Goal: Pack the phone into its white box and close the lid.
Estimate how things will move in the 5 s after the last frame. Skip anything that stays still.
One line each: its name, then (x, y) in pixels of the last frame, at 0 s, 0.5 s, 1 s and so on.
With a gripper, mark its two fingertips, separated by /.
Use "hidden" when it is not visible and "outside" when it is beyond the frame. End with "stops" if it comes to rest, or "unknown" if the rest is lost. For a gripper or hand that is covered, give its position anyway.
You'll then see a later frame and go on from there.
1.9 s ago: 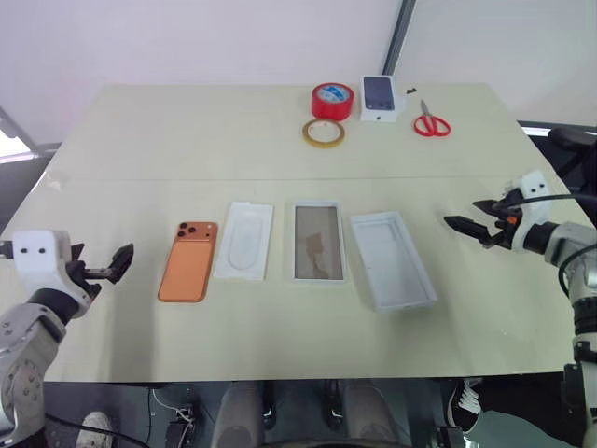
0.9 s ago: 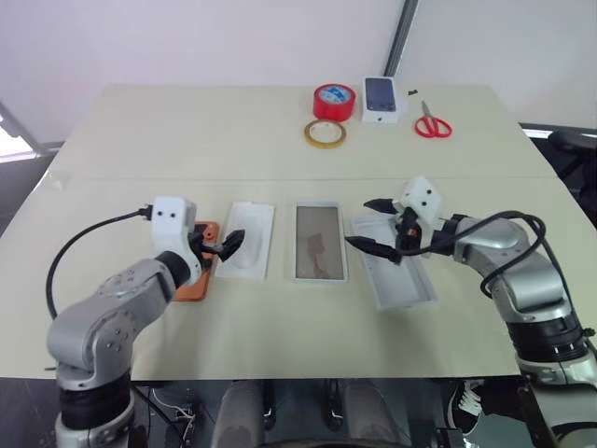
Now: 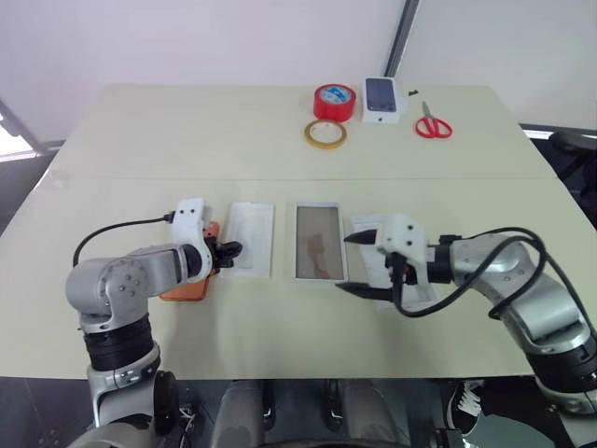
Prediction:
orange phone: (188, 261) (188, 261) (188, 261) (188, 261) (188, 261) (188, 261) (188, 261) (188, 261) (188, 261) (197, 259) (210, 255)
white insert tray: (248, 239) (253, 229) (253, 213) (269, 214) (291, 235) (290, 241) stops
white box base with brown interior: (319, 242) (319, 242) (303, 242) (292, 243) stops
left gripper: (242, 245)/(233, 260) (239, 233)/(241, 248) (238, 220)/(239, 235) (253, 221)/(256, 237) (279, 234)/(277, 250) (281, 222)/(253, 237) (228, 237)/(196, 237) (195, 243)/(160, 241) (189, 247)/(159, 251) (212, 251)/(182, 262) (228, 253)/(200, 266)
right gripper: (335, 285)/(343, 240) (314, 301)/(319, 269) (297, 292)/(303, 264) (307, 266)/(313, 242) (326, 241)/(332, 222) (309, 230)/(311, 223) (287, 230)/(288, 224) (267, 232)/(268, 227) (237, 260)/(238, 254) (219, 278)/(220, 272) (228, 275)/(229, 269)

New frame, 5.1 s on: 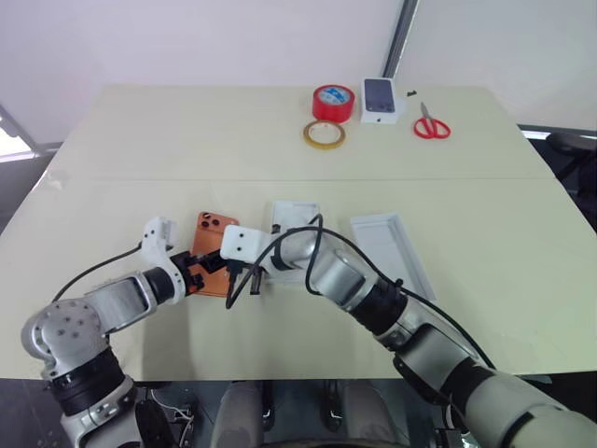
orange phone: (213, 254) (217, 253) (218, 250) (259, 222) (287, 228) (297, 236) (295, 237) (294, 237) (292, 237) stops
left gripper: (231, 254)/(203, 267) (222, 255)/(210, 264) (216, 251)/(207, 261) (257, 222)/(247, 233) (286, 227)/(276, 236) (310, 221)/(283, 243) (275, 218)/(250, 236) (242, 230)/(234, 249) (230, 243)/(228, 256) (219, 256)/(222, 263) (246, 242)/(245, 246)
right gripper: (229, 274)/(230, 269) (232, 272)/(233, 266) (249, 252)/(249, 245) (323, 238)/(324, 234) (344, 242)/(345, 239) (344, 243)/(345, 240) (342, 231)/(344, 227) (323, 228)/(324, 224) (299, 231)/(300, 226) (275, 233)/(276, 228) (319, 231)/(320, 226)

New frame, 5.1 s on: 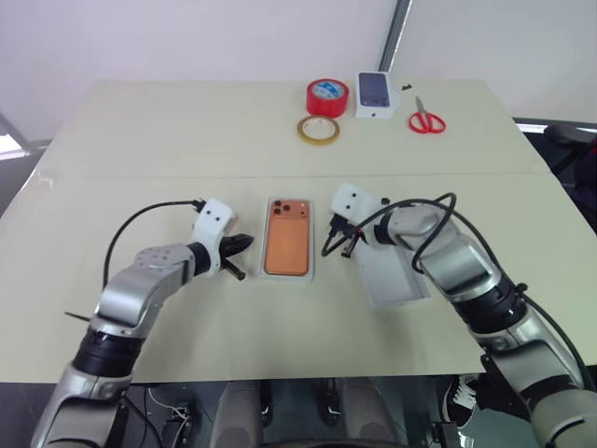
orange phone: (288, 237) (292, 236) (345, 259) (380, 273) stops
white box base with brown interior: (288, 240) (292, 239) (346, 260) (382, 275) stops
white box lid with orange phone picture: (393, 260) (393, 260) (418, 267) (447, 272) (446, 269) (445, 267) (423, 251) (343, 230) (343, 264) (369, 267) (372, 267)
left gripper: (254, 238)/(251, 242) (268, 233)/(266, 237) (318, 254)/(316, 258) (350, 272)/(347, 274) (315, 267)/(313, 270) (305, 279)/(303, 281) (302, 268)/(300, 271) (276, 239)/(275, 243) (311, 254)/(310, 258) (345, 259)/(343, 262) (324, 246)/(322, 248)
right gripper: (331, 231)/(332, 226) (315, 246)/(316, 242) (368, 266)/(368, 261) (400, 278)/(401, 273) (420, 267)/(423, 257) (413, 275)/(414, 253) (400, 262)/(400, 256) (332, 228)/(338, 227) (341, 247)/(349, 242) (403, 236)/(414, 221) (402, 247)/(404, 242)

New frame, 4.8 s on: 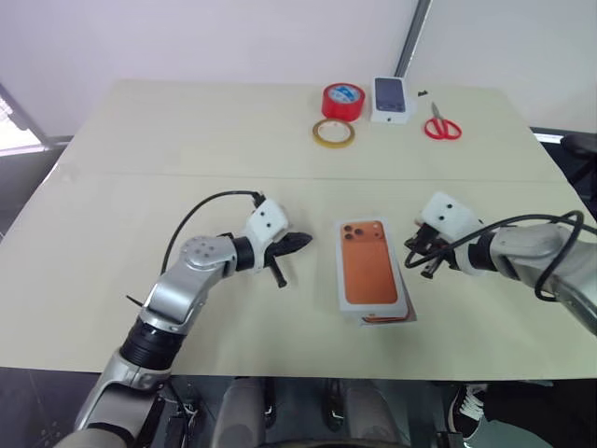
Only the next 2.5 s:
white box lid with orange phone picture: (369, 267) (375, 266) (386, 278) (391, 279) (387, 280) (384, 282)
left gripper: (312, 237)/(311, 240) (341, 259)/(340, 261) (354, 270)/(352, 273) (357, 267)/(355, 270) (334, 243)/(332, 246) (311, 219)/(309, 222)
right gripper: (405, 245)/(407, 241) (398, 248)/(400, 244) (409, 261)/(410, 258) (403, 271)/(405, 267) (411, 249)/(413, 245) (420, 227)/(422, 224)

